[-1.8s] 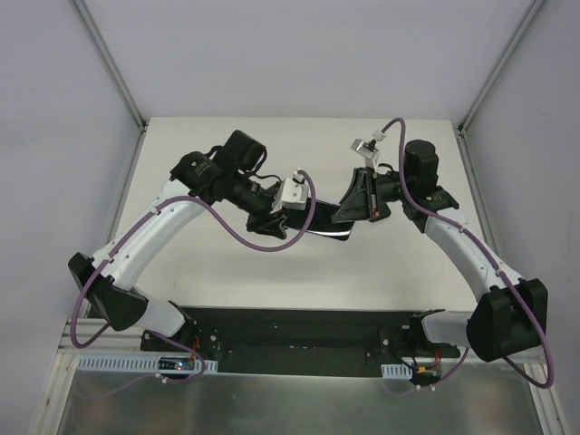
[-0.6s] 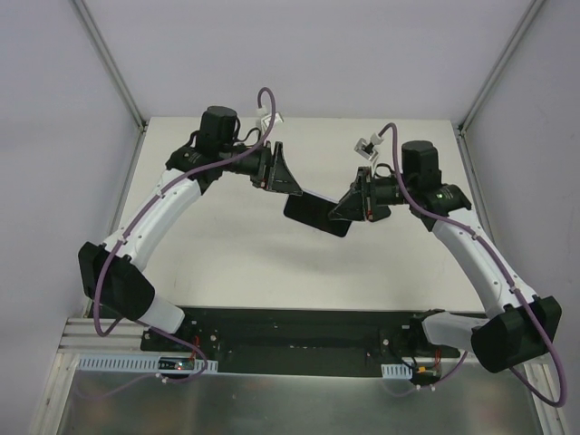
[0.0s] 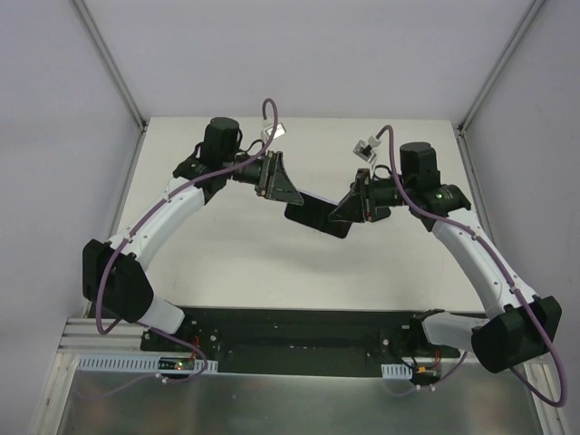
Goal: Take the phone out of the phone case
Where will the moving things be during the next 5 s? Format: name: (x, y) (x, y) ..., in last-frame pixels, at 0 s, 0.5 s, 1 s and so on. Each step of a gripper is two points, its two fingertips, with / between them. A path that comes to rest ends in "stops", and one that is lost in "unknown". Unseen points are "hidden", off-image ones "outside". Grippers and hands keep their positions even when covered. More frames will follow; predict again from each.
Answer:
black phone in a pale lilac case: (319, 214) (318, 217) (311, 227) (303, 227) (303, 226) (306, 224) (310, 218) (311, 218) (314, 222) (320, 224) (325, 226)
left gripper: (304, 204)/(302, 198) (305, 212)/(304, 207) (300, 225)/(297, 216) (296, 223)/(295, 216) (299, 223)/(296, 215) (302, 228)/(297, 212) (302, 208)/(300, 203) (306, 196)/(306, 193) (310, 197)/(309, 194) (314, 199)/(315, 194) (316, 201)/(320, 194)
right gripper: (328, 218)/(333, 214) (329, 221)/(333, 216) (325, 231)/(332, 214) (319, 243)/(325, 223) (316, 242)/(325, 229) (316, 243)/(325, 230) (321, 237)/(329, 227) (322, 237)/(329, 227) (325, 241)/(332, 231) (331, 243)/(337, 231) (336, 244)/(341, 232)

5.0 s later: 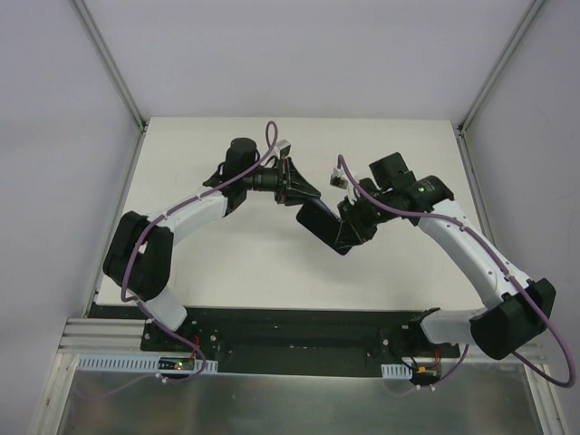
black phone in a pale lilac case: (325, 226) (323, 218) (320, 211) (318, 211) (317, 211) (317, 211) (317, 213) (315, 217) (317, 221) (318, 224) (318, 219)
left gripper: (316, 201)/(321, 194) (299, 195)/(301, 189) (285, 194)/(285, 188) (288, 218)/(288, 204) (290, 231)/(289, 213) (291, 225)/(289, 210) (292, 223)/(289, 211) (291, 225)/(290, 214) (290, 226)/(291, 215) (288, 227)/(292, 215) (286, 236)/(288, 217)
right gripper: (336, 244)/(342, 232) (333, 238)/(339, 228) (330, 233)/(337, 224) (328, 234)/(334, 226) (326, 235)/(333, 226) (327, 234)/(333, 226) (327, 236)/(333, 227) (326, 239)/(332, 231) (328, 242)/(333, 234) (329, 244)/(333, 236) (326, 240)/(332, 231)

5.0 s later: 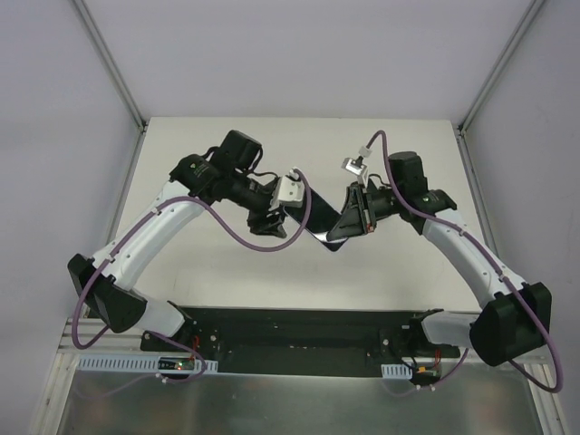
black phone in a pale lilac case: (318, 218) (319, 213) (318, 221) (319, 225) (320, 230) (319, 230) (318, 228) (319, 223) (319, 218) (318, 213) (319, 211)
left gripper: (285, 237)/(287, 217) (284, 239)/(287, 211) (288, 227)/(290, 216) (288, 231)/(290, 220) (288, 236)/(291, 224) (285, 238)/(289, 225) (282, 235)/(288, 223) (285, 231)/(291, 218) (280, 223)/(277, 201) (277, 215)/(267, 188) (288, 212)/(285, 200)
right gripper: (326, 239)/(332, 231) (329, 234)/(334, 227) (328, 242)/(334, 234) (328, 245)/(333, 237) (328, 249)/(333, 241) (329, 246)/(333, 237) (328, 242)/(333, 234) (326, 237)/(332, 230) (325, 232)/(331, 226) (325, 229)/(331, 223) (326, 227)/(331, 221)

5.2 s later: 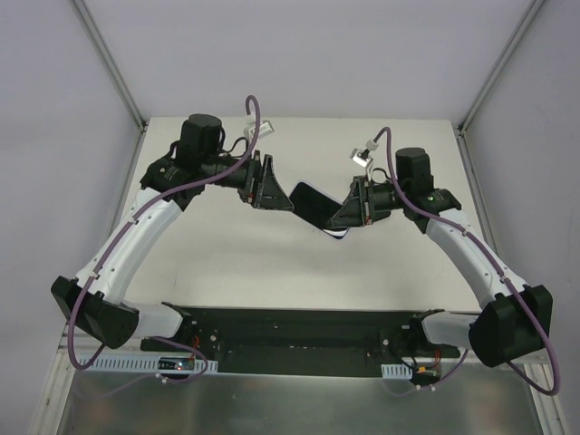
left gripper: (293, 210)/(293, 206) (294, 208)/(294, 204) (296, 206)/(295, 202) (297, 203)/(296, 199) (299, 199)/(298, 195) (301, 198)/(300, 193) (304, 200)/(303, 195) (306, 199)/(304, 194) (308, 200)/(306, 195) (311, 203)/(310, 198) (314, 209)/(314, 204)

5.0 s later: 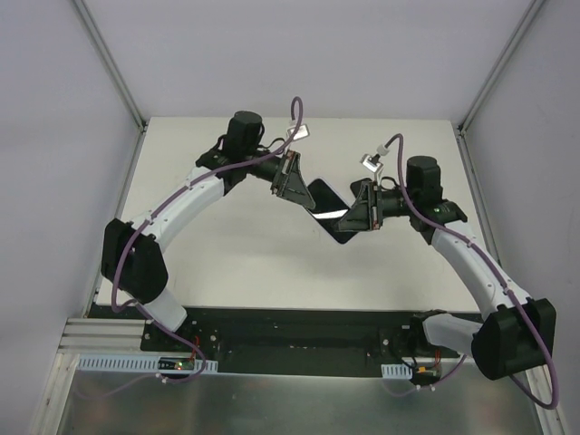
black phone in a pale lilac case: (331, 210) (328, 219) (323, 226) (317, 233) (313, 239) (310, 239) (308, 237) (308, 238) (310, 243) stops
left gripper: (314, 209)/(314, 204) (314, 219)/(314, 213) (309, 226)/(310, 219) (305, 233)/(307, 224) (302, 238)/(304, 229) (301, 239)/(303, 230) (299, 239)/(302, 230) (300, 240)/(303, 231) (302, 244)/(305, 235) stops
right gripper: (333, 229)/(339, 224) (327, 236)/(334, 227) (323, 230)/(329, 222) (319, 224)/(323, 218) (315, 218)/(318, 214) (315, 220)/(317, 215) (314, 220)/(317, 216) (316, 221)/(319, 215) (319, 222)/(322, 215) (321, 225)/(324, 216) (321, 230)/(323, 218)

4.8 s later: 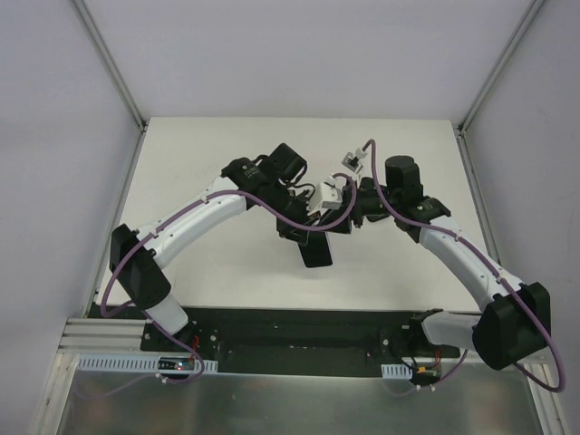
right gripper: (322, 230)/(324, 218) (320, 228)/(322, 218) (319, 223)/(322, 217) (326, 218)/(328, 212) (326, 225)/(329, 214) (321, 230)/(325, 219) (318, 231)/(322, 224) (317, 229)/(321, 223) (321, 221)/(324, 215) (324, 220)/(326, 215) (325, 226)/(328, 217)

